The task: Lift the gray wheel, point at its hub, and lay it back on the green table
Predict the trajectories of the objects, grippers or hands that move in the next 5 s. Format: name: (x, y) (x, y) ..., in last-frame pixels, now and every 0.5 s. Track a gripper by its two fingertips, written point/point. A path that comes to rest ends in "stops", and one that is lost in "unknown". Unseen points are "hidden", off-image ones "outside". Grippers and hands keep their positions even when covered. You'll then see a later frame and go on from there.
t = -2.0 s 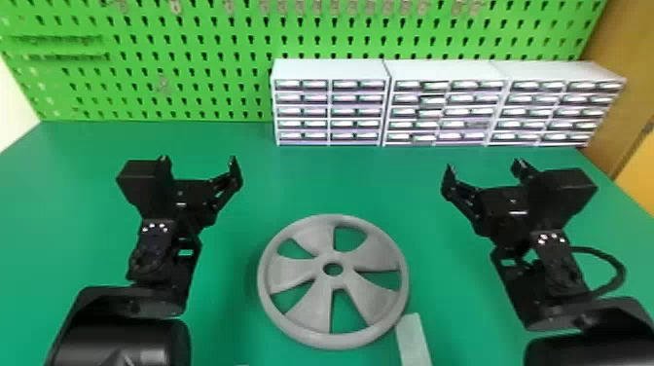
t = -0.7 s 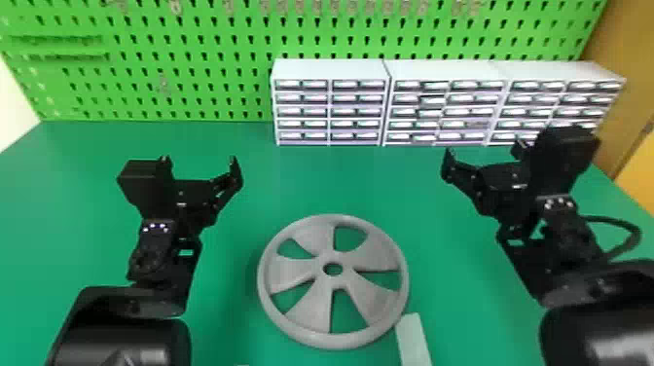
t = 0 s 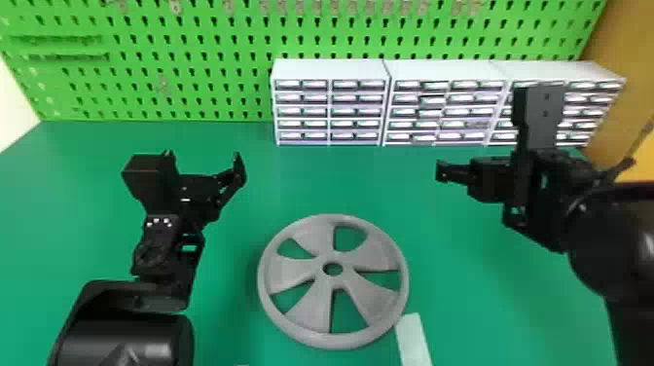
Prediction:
gray five-spoke wheel: (333, 278) (333, 278) (333, 278) (333, 278) (333, 278) (333, 278) (333, 278) (333, 280) (332, 282) (332, 284) (328, 256)
robot's right gripper: (440, 162)/(496, 160) (434, 178)/(488, 174) (417, 188)/(466, 183) (404, 220)/(450, 213) (393, 249)/(437, 242) (379, 254)/(421, 247) (372, 261)/(413, 253) (382, 265)/(404, 260) (395, 265)/(399, 264) (393, 265)/(398, 264) (390, 236)/(395, 235)

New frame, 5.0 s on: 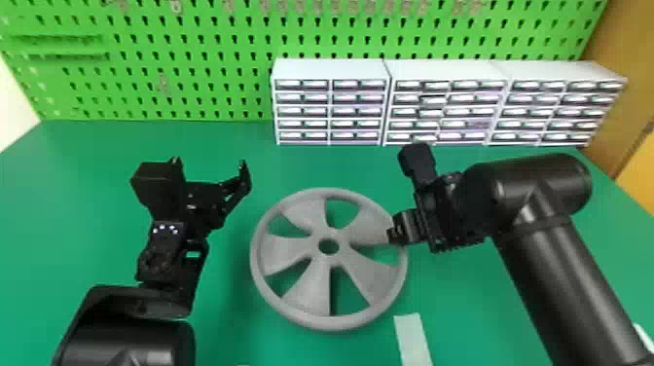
gray five-spoke wheel: (328, 256) (335, 211) (342, 166) (352, 128) (358, 110) (362, 110) (371, 109) (381, 108) (387, 109) (383, 112) (373, 114)
robot's left gripper: (185, 158)/(244, 162) (184, 159)/(244, 162) (185, 159)/(244, 163) (186, 158)/(245, 162) (188, 158)/(247, 162) (197, 165)/(256, 168) (214, 158)/(277, 165) (220, 150)/(286, 161) (245, 139)/(278, 146) (266, 136)/(267, 136) (288, 138)/(289, 138)
robot's right gripper: (390, 236)/(395, 235) (397, 193)/(402, 192) (410, 160)/(415, 160) (427, 127)/(433, 127) (440, 104)/(446, 104) (443, 107)/(450, 106) (454, 105)/(460, 104) (465, 103)/(472, 102) (470, 104)/(477, 104) (465, 107)/(472, 106) (453, 109)/(459, 108)

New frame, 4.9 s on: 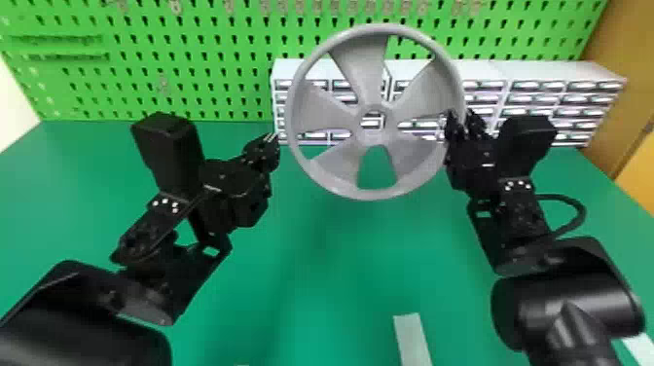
gray five-spoke wheel: (375, 113) (363, 116) (350, 118) (339, 119) (336, 118) (332, 118) (331, 118) (331, 117) (333, 117) (335, 117) (340, 118)
robot's left gripper: (281, 137)/(282, 138) (322, 133)/(323, 133) (348, 131)/(349, 132) (353, 131)/(354, 131) (353, 131)/(354, 131) (346, 131)/(347, 131) (340, 132)/(341, 132) (340, 130)/(341, 130) (341, 132)/(342, 132) (338, 134)/(338, 134) (312, 134)/(313, 134)
robot's right gripper: (455, 108)/(462, 107) (441, 112)/(448, 111) (423, 111)/(429, 110) (418, 111)/(425, 110) (416, 110)/(422, 109) (412, 110)/(419, 109) (413, 110)/(420, 109) (413, 108)/(419, 107) (413, 109)/(419, 108) (416, 109)/(423, 108) (421, 110)/(427, 109)

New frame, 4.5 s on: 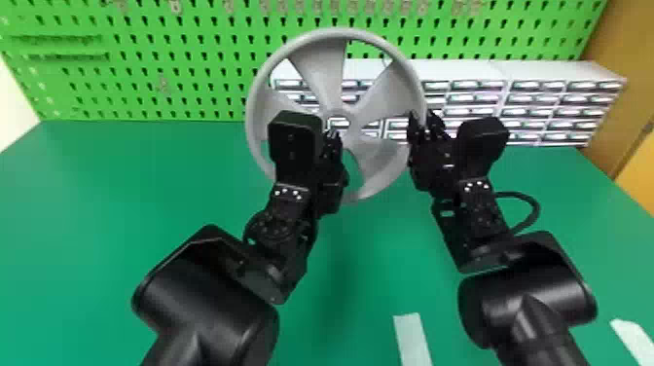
gray five-spoke wheel: (335, 117) (340, 118) (345, 119) (349, 120) (349, 122) (351, 126) (357, 147) (365, 169) (373, 185) (372, 199) (368, 216)
robot's left gripper: (338, 134)/(338, 134) (312, 134)/(313, 134) (268, 140)/(269, 140) (241, 136)/(242, 136) (240, 138)/(241, 138) (242, 139)/(243, 139) (242, 138)/(243, 138) (245, 137)/(246, 137) (250, 136)/(251, 136) stops
robot's right gripper: (416, 109)/(423, 108) (421, 110)/(427, 109) (427, 113)/(433, 113) (429, 114)/(435, 113) (429, 115)/(436, 114) (428, 118)/(434, 118) (435, 143)/(441, 143) (440, 173)/(446, 174) (447, 184)/(453, 184) (445, 192)/(451, 192) (437, 209)/(443, 209)

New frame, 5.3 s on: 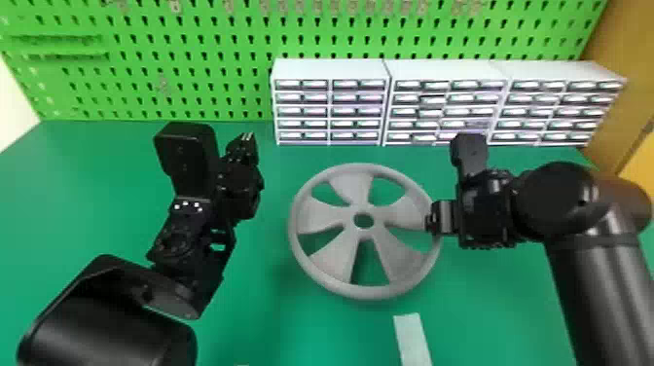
gray five-spoke wheel: (365, 228) (363, 241) (361, 255) (360, 266) stops
robot's left gripper: (254, 136)/(255, 136) (254, 135)/(255, 135) (255, 133)/(256, 133) (256, 134)/(257, 134) (256, 134)/(257, 134) (257, 135)/(258, 135) (256, 136)/(257, 136) (256, 138)/(257, 138) (255, 138)/(256, 138) (250, 141)/(251, 141) (226, 149)/(268, 151)
robot's right gripper: (430, 223)/(436, 223) (426, 244)/(431, 244) (424, 257)/(430, 257) (423, 264)/(428, 264) (410, 261)/(439, 263) (403, 260)/(451, 262) (410, 233)/(459, 237) (423, 184)/(471, 191) (453, 152)/(507, 157) (478, 145)/(538, 151) (477, 146)/(537, 151)

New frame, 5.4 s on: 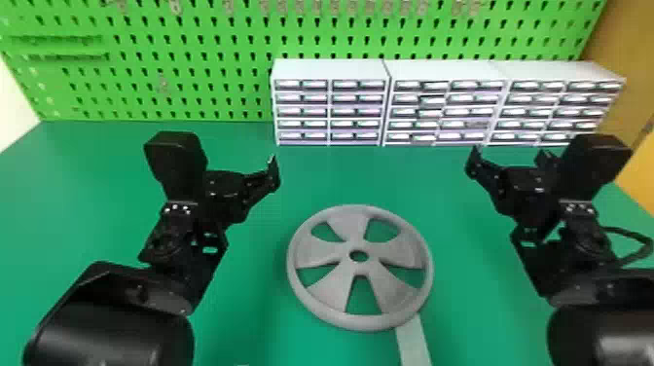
robot's left gripper: (211, 153)/(275, 158) (208, 157)/(272, 161) (200, 141)/(265, 144) (170, 31)/(247, 35) outside outside outside stops
robot's right gripper: (478, 145)/(539, 149) (477, 146)/(538, 150) (474, 126)/(537, 128) (495, 22)/(571, 21) outside outside outside stops

